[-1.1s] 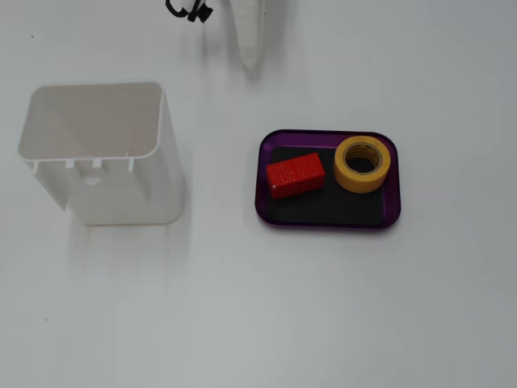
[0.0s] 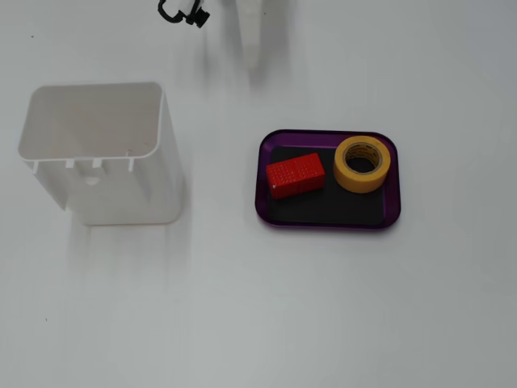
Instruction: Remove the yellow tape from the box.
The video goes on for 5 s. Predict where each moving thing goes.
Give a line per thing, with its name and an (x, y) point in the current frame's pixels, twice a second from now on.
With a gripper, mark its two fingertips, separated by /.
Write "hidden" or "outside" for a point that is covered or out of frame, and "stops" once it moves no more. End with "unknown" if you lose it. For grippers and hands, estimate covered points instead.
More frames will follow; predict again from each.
yellow tape roll: (362, 164) (362, 164) (362, 164) (362, 164) (364, 161) (369, 154) (367, 151) (353, 103) (308, 69) (292, 85) (293, 92)
white robot gripper: (250, 67)/(252, 63) outside (313, 129)/(316, 116) (380, 133)/(375, 124) (373, 145)/(371, 133) (369, 145)/(368, 136) (367, 141)/(366, 133) (353, 95)/(353, 87) (308, 63)/(310, 55) (293, 78)/(296, 70) (294, 80)/(297, 69)

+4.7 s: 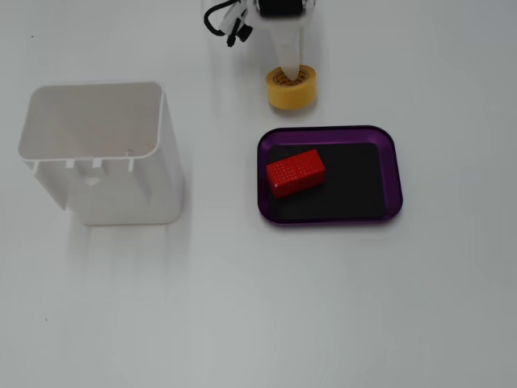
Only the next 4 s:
white robot gripper: (292, 80)/(295, 72) (295, 79)/(298, 67) outside outside (265, 69)/(269, 63) (265, 66)/(269, 62) (267, 63)/(270, 59) stops

